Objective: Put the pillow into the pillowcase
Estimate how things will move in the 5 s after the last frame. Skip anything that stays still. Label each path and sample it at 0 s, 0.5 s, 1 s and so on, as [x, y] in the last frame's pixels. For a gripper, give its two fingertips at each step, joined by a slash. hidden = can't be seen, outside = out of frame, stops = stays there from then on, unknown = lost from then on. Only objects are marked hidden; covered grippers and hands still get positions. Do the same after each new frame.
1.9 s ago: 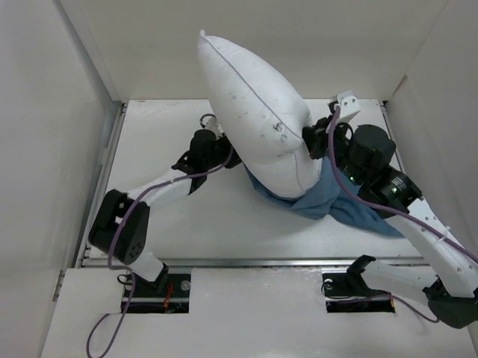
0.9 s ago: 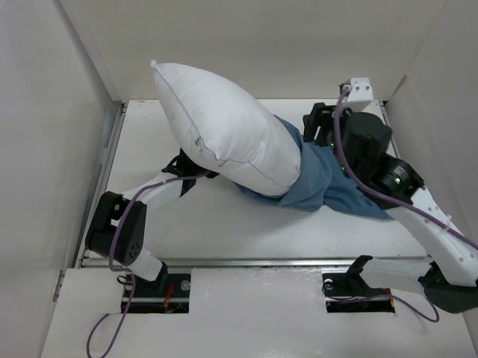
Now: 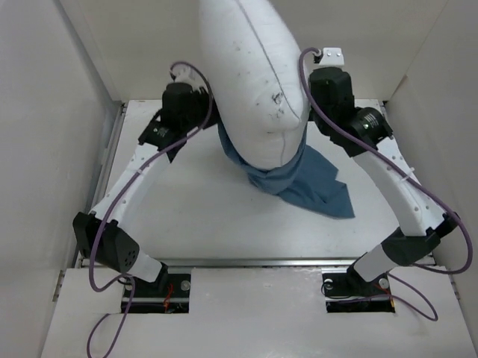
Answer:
white pillow: [258, 86] [251, 93] [272, 75] [247, 102] [256, 84] [266, 112] [280, 160] [287, 176] [278, 168] [269, 161] [253, 159]
blue pillowcase: [295, 173] [299, 179] [217, 175] [256, 206] [212, 157] [180, 144] [188, 158] [198, 162] [193, 156] [188, 151] [178, 179]
robot's left gripper: [225, 111]/[226, 111] [229, 138]/[230, 138] [204, 94]/[205, 94] [212, 119]/[214, 119] [220, 74]/[221, 73] [232, 83]/[234, 82] [224, 135]/[251, 135] [238, 167]/[265, 173] [243, 178]/[247, 178] [242, 170]/[243, 171] [274, 183]/[275, 183]
robot's right gripper: [303, 102]/[303, 102] [293, 96]/[293, 96] [315, 108]/[315, 108] [294, 123]/[294, 123] [262, 148]/[262, 148] [248, 168]/[265, 165] [293, 199]/[316, 191] [275, 185]/[300, 174] [269, 190]/[292, 176] [258, 167]/[258, 167] [257, 148]/[257, 148]

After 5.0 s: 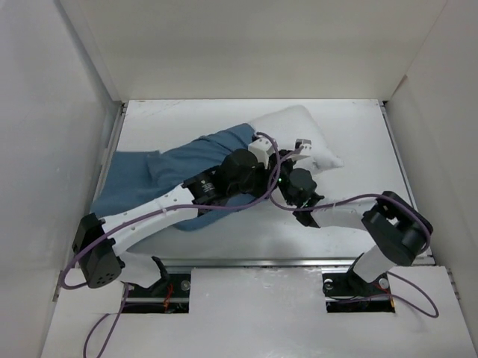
white pillow: [252, 159] [243, 166] [243, 168] [254, 162] [266, 159] [276, 160] [284, 160] [284, 160] [277, 159] [257, 156] [244, 158]
blue pillowcase: [178, 181] [183, 205] [188, 205] [188, 180] [196, 155] [217, 132] [232, 116] [232, 117] [221, 118] [196, 138] [185, 153]
robot's left gripper: [277, 185]/[278, 186] [268, 188]/[293, 200] [226, 179]/[256, 176] [214, 183]/[225, 179] [235, 135]/[251, 133] [230, 160]/[247, 161] [222, 175]/[240, 174] [230, 160]/[231, 160] [226, 153]/[227, 153] [248, 157]/[249, 157] [266, 178]/[267, 178]
robot's right gripper: [257, 150]/[257, 150] [259, 151]/[275, 153] [269, 114]/[293, 118] [270, 141]/[286, 142] [270, 184]/[288, 180] [279, 170]/[301, 164] [274, 174]/[295, 168] [270, 174]/[292, 165] [249, 161]/[258, 152] [254, 128]/[254, 128] [254, 128]/[254, 128]

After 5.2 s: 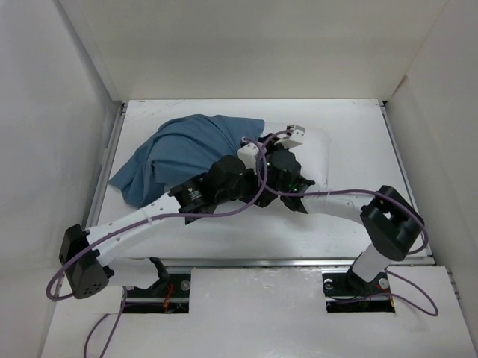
white pillow: [243, 160] [247, 166] [252, 171] [254, 173] [250, 171] [230, 167] [221, 161] [224, 158] [224, 158] [223, 157] [220, 152]
blue pillowcase: [187, 157] [191, 165] [196, 174] [198, 177] [194, 181] [182, 168] [181, 147] [187, 134] [187, 134] [186, 133] [184, 132]
robot's left gripper: [264, 188]/[277, 193] [241, 168]/[267, 176] [231, 151]/[261, 150] [250, 141]/[268, 144] [251, 136]/[252, 136] [271, 125]/[272, 125] [283, 143]/[286, 145] [257, 154]/[288, 164] [196, 202]/[225, 195] [183, 185]/[208, 177] [205, 179]/[206, 179]
robot's right gripper: [252, 135]/[258, 137] [261, 131]/[285, 135] [297, 128]/[322, 134] [317, 135]/[339, 145] [297, 144]/[308, 147] [264, 150]/[265, 150] [265, 156]/[266, 156] [293, 151]/[311, 150] [239, 180]/[257, 162] [233, 178]/[249, 159] [236, 159]/[236, 159]

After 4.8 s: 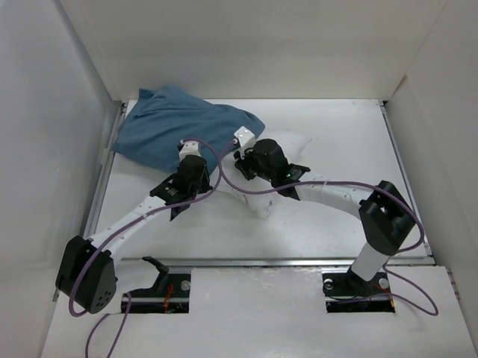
white pillow: [221, 154] [217, 148] [214, 159] [214, 165] [217, 162] [218, 160] [218, 160] [218, 160] [217, 158] [212, 152] [202, 143]
blue pillowcase: [184, 132] [183, 131] [174, 155] [173, 162] [178, 150] [181, 143] [181, 143] [181, 143] [181, 142] [176, 138] [161, 137]
robot's left gripper: [204, 179]/[205, 179] [221, 172]/[222, 172] [263, 183]/[264, 184] [242, 185]/[269, 195] [215, 171]/[245, 168] [226, 164]/[255, 166] [204, 210]/[229, 206] [195, 216]/[217, 208] [210, 193]/[211, 193] [208, 178]/[209, 178] [249, 144]/[250, 144]
robot's right gripper: [235, 165]/[237, 163] [243, 149]/[243, 149] [252, 138]/[252, 138] [255, 149]/[260, 151] [254, 150]/[279, 153] [277, 164]/[303, 167] [253, 185]/[276, 174] [248, 179]/[270, 165] [243, 188]/[263, 171] [241, 167]/[241, 167] [248, 127]/[249, 127]

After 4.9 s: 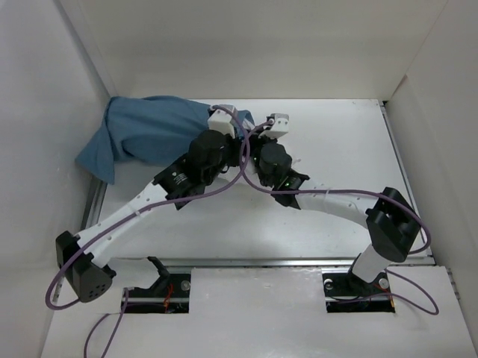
white pillow: [203, 140] [197, 152] [192, 163] [190, 199] [192, 195] [196, 186] [201, 177] [227, 150] [250, 131] [202, 169] [202, 167]
blue pillowcase: [161, 134] [162, 146] [164, 158] [158, 192] [160, 186] [165, 179] [171, 171] [198, 145] [220, 142] [177, 149] [183, 145]
robot's left gripper: [244, 145]/[245, 145] [268, 166]/[269, 166] [250, 176]/[277, 188] [215, 176]/[244, 173] [217, 179]/[248, 178] [214, 163]/[232, 161] [240, 157]/[241, 157] [283, 123]/[284, 124] [267, 80]/[274, 82] [219, 144]/[249, 145] [187, 198]/[213, 187]
robot's right gripper: [243, 129]/[244, 129] [260, 131]/[261, 131] [259, 130]/[264, 132] [251, 146]/[273, 148] [268, 172]/[292, 174] [281, 184]/[305, 190] [268, 178]/[278, 181] [288, 128]/[288, 128] [305, 83]/[305, 83] [274, 174]/[275, 174] [281, 179]/[308, 180]

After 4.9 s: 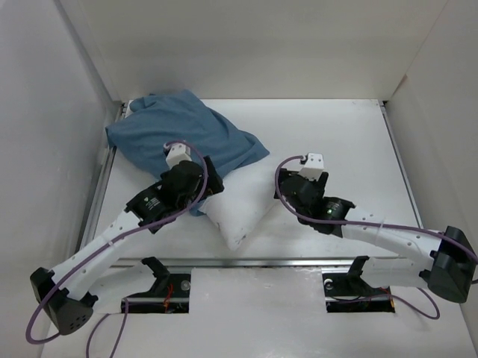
white pillow: [202, 167] [202, 167] [215, 166] [237, 163] [260, 160] [261, 154] [278, 138] [283, 133] [287, 134] [284, 140] [284, 145]
blue pillowcase: [184, 145] [182, 145] [201, 141] [233, 136] [265, 131] [267, 127] [280, 108] [285, 106] [294, 110] [294, 115] [292, 119]
robot's left gripper: [194, 188]/[221, 179] [179, 209]/[200, 191] [198, 175]/[220, 163] [194, 169]/[218, 158] [163, 208]/[180, 187] [147, 209]/[161, 186] [185, 194]/[206, 181] [224, 168]/[244, 165] [247, 157]/[265, 156] [258, 163]/[259, 163] [233, 178]/[234, 178]
robot's right gripper: [280, 181]/[306, 183] [242, 139]/[270, 140] [257, 166]/[281, 168] [272, 175]/[298, 172] [208, 205]/[225, 182] [221, 188]/[221, 188] [268, 125]/[269, 125] [274, 118]/[274, 118] [274, 111]/[274, 110] [268, 131]/[268, 131] [260, 151]/[260, 151]

